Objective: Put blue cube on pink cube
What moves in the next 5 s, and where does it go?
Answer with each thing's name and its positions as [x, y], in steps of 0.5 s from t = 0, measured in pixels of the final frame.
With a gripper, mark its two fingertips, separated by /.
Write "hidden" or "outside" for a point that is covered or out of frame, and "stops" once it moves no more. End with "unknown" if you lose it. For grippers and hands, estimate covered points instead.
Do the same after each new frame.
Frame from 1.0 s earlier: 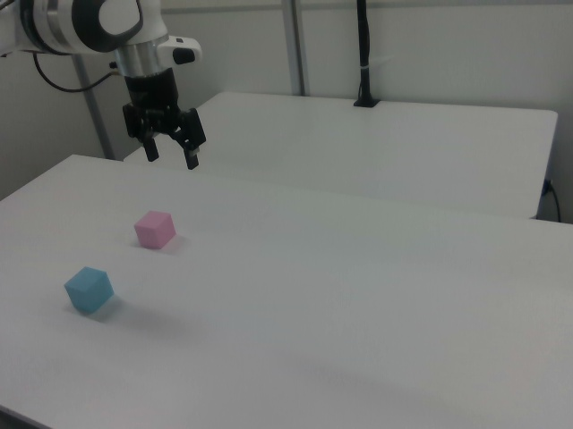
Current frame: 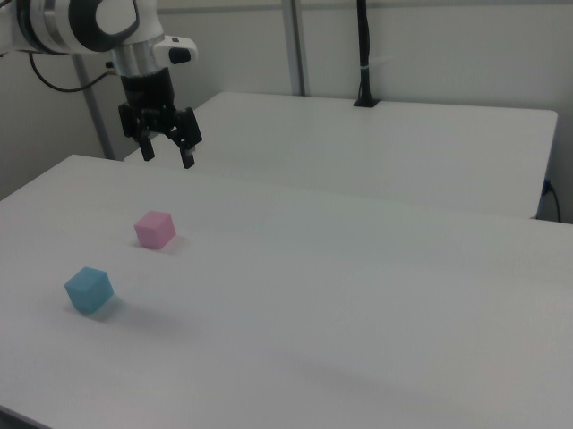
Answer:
blue cube: [90, 290] [90, 290] [90, 290] [90, 290] [90, 290] [90, 290] [90, 290] [90, 290] [85, 276] [77, 250] [68, 224]
gripper: [189, 167]/[152, 161] [142, 162]/[106, 157] [84, 162]/[49, 158] [61, 192]/[25, 186] [69, 249]/[39, 239] [77, 274]/[47, 266] [95, 285]/[65, 279] [98, 287]/[69, 280] [97, 296]/[77, 291] [99, 290]/[81, 285] [79, 235]/[60, 233]

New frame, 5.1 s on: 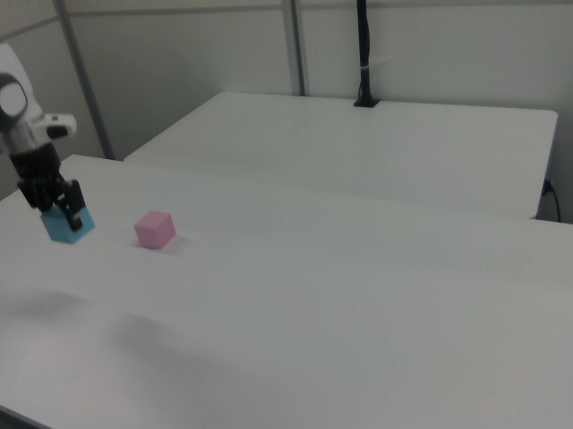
blue cube: [67, 221] [66, 181] [93, 161] [115, 170] [133, 186] [143, 198] [146, 204] [148, 207] stops
gripper: [78, 228]/[58, 226] [74, 189]/[53, 186] [105, 163]/[86, 159] [128, 176]/[109, 173] [143, 193]/[124, 189] [155, 204]/[137, 201] [156, 213]/[138, 210] [157, 212]/[137, 209] [162, 212]/[132, 208] [161, 205]/[131, 201] [161, 162]/[128, 158]

